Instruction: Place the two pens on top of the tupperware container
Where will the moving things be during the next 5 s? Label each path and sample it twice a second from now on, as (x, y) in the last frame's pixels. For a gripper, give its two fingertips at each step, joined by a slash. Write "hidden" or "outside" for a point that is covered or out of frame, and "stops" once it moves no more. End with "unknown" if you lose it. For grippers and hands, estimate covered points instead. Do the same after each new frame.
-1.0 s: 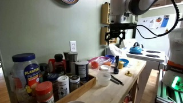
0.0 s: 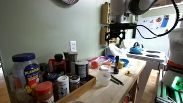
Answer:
gripper: (119, 44)/(108, 45) (118, 51)/(108, 51) (127, 60)/(118, 62) (126, 61)/(118, 63) (123, 68)/(116, 71) (121, 73)/(115, 77) (121, 75)/(115, 79) (120, 77)/(115, 81) (119, 77)/(114, 81) (117, 79)/(115, 80) (117, 79)/(115, 80)

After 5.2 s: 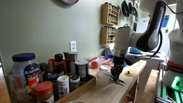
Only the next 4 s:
black pen: (118, 79) (116, 72) (112, 67) (108, 71) (107, 72) (105, 72) (104, 73) stops
gray pen: (115, 79) (113, 71) (109, 66) (105, 70) (103, 71) (102, 72) (101, 72) stops
gripper: (117, 79)/(115, 80) (118, 72)/(117, 73) (113, 66)/(112, 67) (110, 72)/(109, 73) (108, 72)/(107, 73) (106, 72)/(105, 74) (106, 71)/(103, 74) (106, 66)/(101, 70) (110, 60)/(104, 62)

